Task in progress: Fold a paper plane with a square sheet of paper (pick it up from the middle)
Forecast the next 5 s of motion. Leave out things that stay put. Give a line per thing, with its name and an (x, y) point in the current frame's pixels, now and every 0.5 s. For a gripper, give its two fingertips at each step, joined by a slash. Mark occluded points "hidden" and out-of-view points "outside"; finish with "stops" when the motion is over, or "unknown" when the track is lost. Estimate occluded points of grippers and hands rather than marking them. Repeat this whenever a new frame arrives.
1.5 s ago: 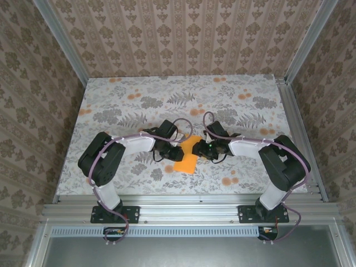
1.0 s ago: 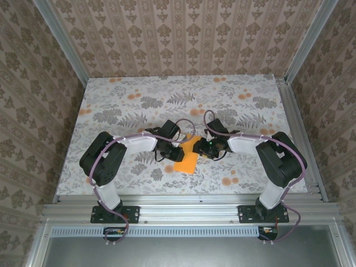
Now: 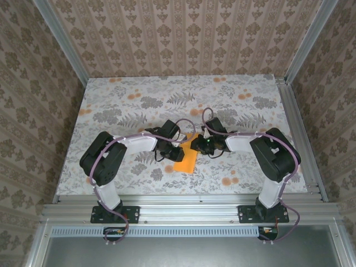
orange paper sheet: (187, 153) (188, 144) (189, 136) (190, 127) (188, 127) (187, 126) (184, 130) (177, 142) (179, 145) (180, 147) (181, 147)
robot's left gripper: (178, 158)/(181, 159) (177, 155)/(182, 156) (168, 140)/(177, 139) (171, 141)/(178, 138) (172, 139)/(178, 136) (173, 140)/(176, 138) (170, 144)/(170, 144) (164, 156)/(165, 156) (168, 159)/(169, 158) (172, 161)/(172, 161) (172, 162)/(173, 162)
robot's right gripper: (191, 148)/(194, 149) (192, 145)/(193, 145) (193, 133)/(194, 133) (193, 122)/(194, 122) (192, 118)/(192, 119) (192, 119)/(192, 119) (186, 125)/(186, 125) (180, 136)/(182, 137) (184, 141)/(190, 144) (192, 139)/(198, 142) (189, 145)/(191, 146)

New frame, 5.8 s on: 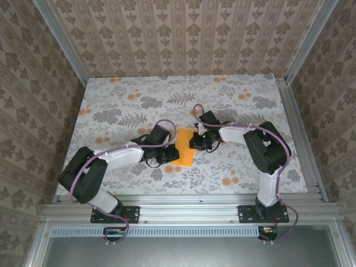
robot's left gripper: (177, 158)/(178, 157) (182, 154)/(183, 153) (186, 151)/(188, 151) (187, 152)/(188, 151) (187, 152)/(188, 151) (189, 150)/(189, 150) (189, 150)/(190, 150) (188, 150)/(189, 150) (189, 151)/(190, 150) stops

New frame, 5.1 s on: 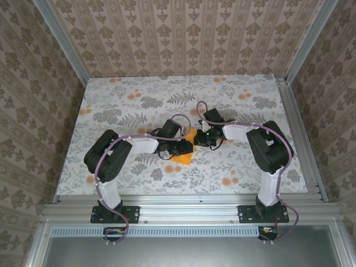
robot's left gripper: (188, 152)/(192, 151) (189, 151)/(191, 150) (189, 151)/(190, 151) (189, 150)/(190, 150) (189, 150)/(190, 150) (189, 149)/(190, 149) (189, 149)/(190, 149) (189, 147)/(191, 146) (183, 150)/(184, 149) stops

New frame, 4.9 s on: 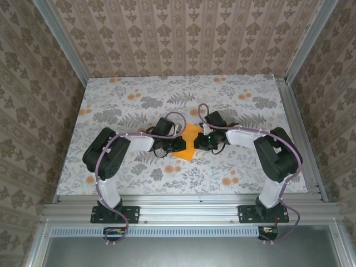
robot's left gripper: (184, 148)/(185, 148) (185, 147)/(186, 147) (186, 147)/(187, 146) (186, 146)/(187, 146) (187, 145)/(188, 145) (184, 142)/(185, 141) (182, 135)/(183, 135) (188, 146)/(189, 146) (190, 144)/(191, 143) (190, 139)/(191, 139) (189, 133)/(190, 133)
robot's right gripper: (194, 147)/(196, 148) (187, 154)/(187, 155) (189, 157)/(189, 157) (189, 157)/(190, 157) stops

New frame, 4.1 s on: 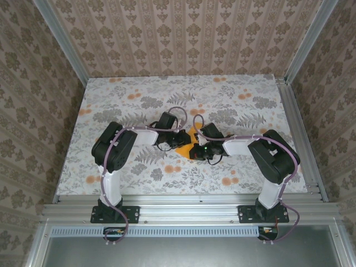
robot's left gripper: (190, 143)/(191, 142) (189, 138)/(190, 137) (188, 131)/(189, 131) (186, 131)/(188, 130) (193, 144)/(194, 144) stops
robot's right gripper: (189, 158)/(190, 158) (190, 158)/(190, 158) (191, 159)/(191, 159) (192, 160)/(192, 160) (193, 161)/(194, 161) (194, 162)/(195, 162) (195, 163)/(196, 163) (196, 153)/(197, 153) (196, 150)/(196, 150) (198, 151)/(198, 151) (191, 154)/(192, 154)

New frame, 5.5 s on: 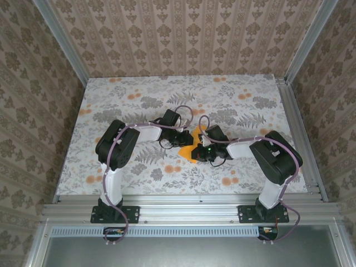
robot's left gripper: (192, 144)/(193, 144) (192, 145)/(193, 144) (192, 145)/(193, 144) (192, 143)/(194, 143) (192, 137)/(195, 136) (184, 142)/(190, 141) (173, 145)/(181, 144) (171, 144)/(178, 141) (179, 137)/(185, 133) (185, 136)/(190, 131) (188, 133)/(192, 129)
robot's right gripper: (191, 158)/(191, 158) (191, 161)/(191, 161) (192, 167)/(192, 167) (201, 155)/(202, 155) (200, 147)/(204, 150) (192, 148)/(197, 150) (192, 150)/(192, 150) (190, 144)/(191, 144) (189, 144)/(190, 144) (190, 142)/(190, 142) (191, 142)/(192, 142)

